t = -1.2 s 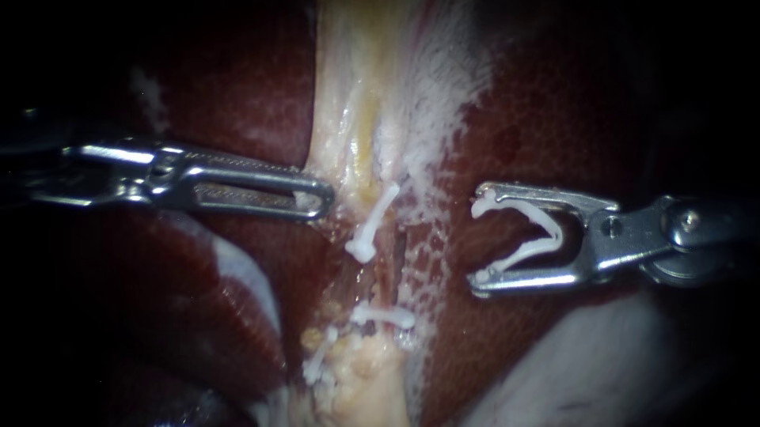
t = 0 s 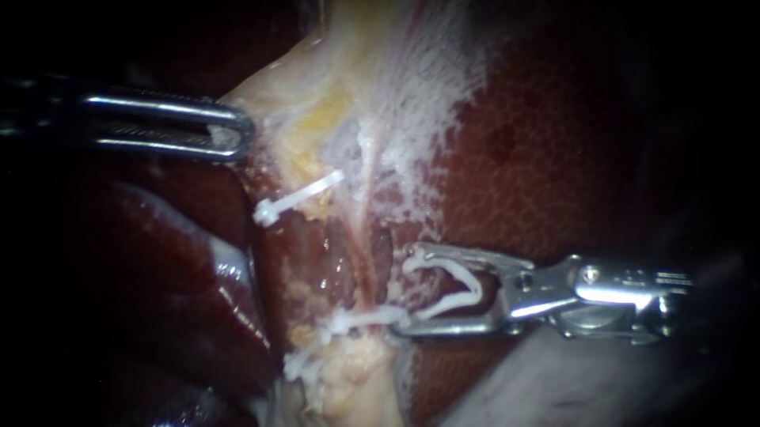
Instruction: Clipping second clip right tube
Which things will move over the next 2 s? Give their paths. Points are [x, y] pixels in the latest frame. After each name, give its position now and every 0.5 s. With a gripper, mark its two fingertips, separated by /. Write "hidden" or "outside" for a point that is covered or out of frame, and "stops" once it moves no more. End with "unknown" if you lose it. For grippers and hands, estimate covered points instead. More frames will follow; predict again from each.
white surgical clip: [443, 287] [408, 298] [382, 318] [372, 334] [367, 316]
left gripper: [252, 139]/[251, 128] [239, 148]/[238, 135] [239, 157]/[237, 144] stops
right gripper: [410, 253]/[389, 330] [373, 264]/[357, 335] [347, 286]/[331, 355] [341, 303]/[325, 373] [329, 308]/[320, 333]

